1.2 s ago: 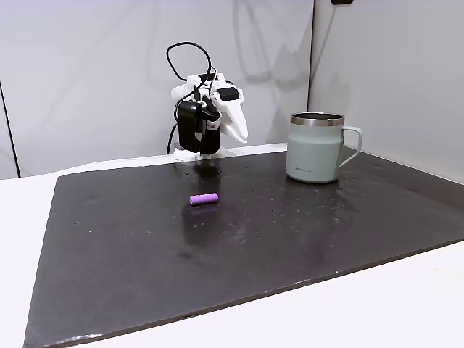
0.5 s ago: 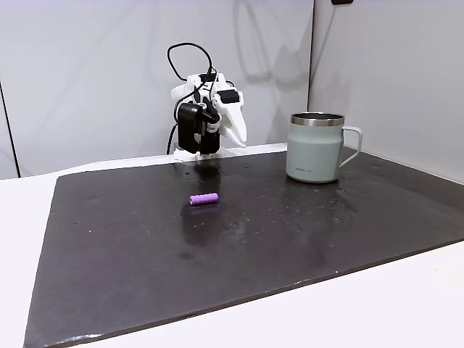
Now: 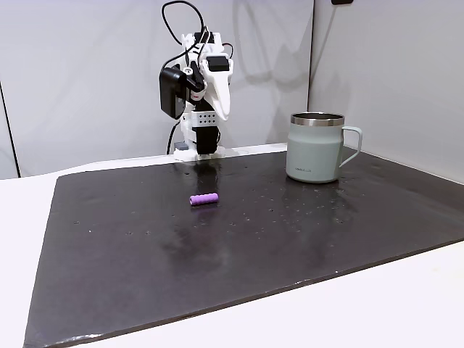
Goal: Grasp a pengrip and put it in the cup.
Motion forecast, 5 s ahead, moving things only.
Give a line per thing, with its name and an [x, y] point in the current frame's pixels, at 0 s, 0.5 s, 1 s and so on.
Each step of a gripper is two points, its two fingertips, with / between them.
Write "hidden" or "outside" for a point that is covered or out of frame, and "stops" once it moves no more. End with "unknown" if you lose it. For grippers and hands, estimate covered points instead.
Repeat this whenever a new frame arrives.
purple pen grip: [204, 199] [204, 199] [204, 199] [204, 198] [203, 198] [203, 198] [200, 160] [208, 97] hidden hidden hidden
white robot gripper: [227, 116]/[225, 120] [222, 110]/[216, 120] [218, 140]/[207, 141] [211, 169]/[200, 163] [205, 184]/[198, 177] [199, 199]/[195, 191] [195, 164]/[192, 158] [203, 99]/[199, 96] [240, 70]/[226, 75] [288, 68]/[260, 82] [337, 65]/[295, 90]

